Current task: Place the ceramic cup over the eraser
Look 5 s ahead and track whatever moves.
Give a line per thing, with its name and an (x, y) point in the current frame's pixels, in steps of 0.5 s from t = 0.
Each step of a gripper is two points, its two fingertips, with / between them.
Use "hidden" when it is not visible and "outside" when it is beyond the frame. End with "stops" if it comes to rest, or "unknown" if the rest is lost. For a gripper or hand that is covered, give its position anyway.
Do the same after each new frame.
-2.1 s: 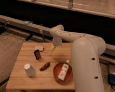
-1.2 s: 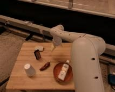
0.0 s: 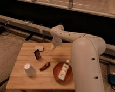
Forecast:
robot's right gripper: (61, 49)/(52, 53) (59, 49)/(50, 55) (51, 53)/(43, 61) (45, 56)/(37, 66) (38, 60)/(32, 73) (33, 63)/(30, 77) (32, 63)/(30, 76) (31, 62)/(29, 75) (31, 62)/(29, 75) (31, 62)/(29, 75) (30, 63)/(29, 76)

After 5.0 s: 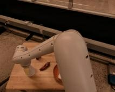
white ceramic cup: (30, 70) (30, 70) (30, 70) (31, 69) (30, 61) (32, 56) (36, 52) (37, 50) (36, 50) (35, 49) (36, 52)
robot's right gripper: (30, 63)/(29, 76) (29, 63)/(28, 76) (29, 65)/(28, 74) (29, 68)/(29, 70) (28, 63)/(28, 63) (32, 54)/(32, 54) (36, 51)/(36, 52) (37, 50)/(36, 51) (35, 48)/(35, 49) (34, 48)/(34, 49) (35, 48)/(35, 55)

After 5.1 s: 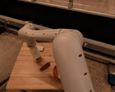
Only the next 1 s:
white ceramic cup: (36, 53) (36, 55) (37, 53)
robot's right gripper: (35, 48)/(35, 57) (35, 50)/(34, 60) (35, 50)/(34, 61)

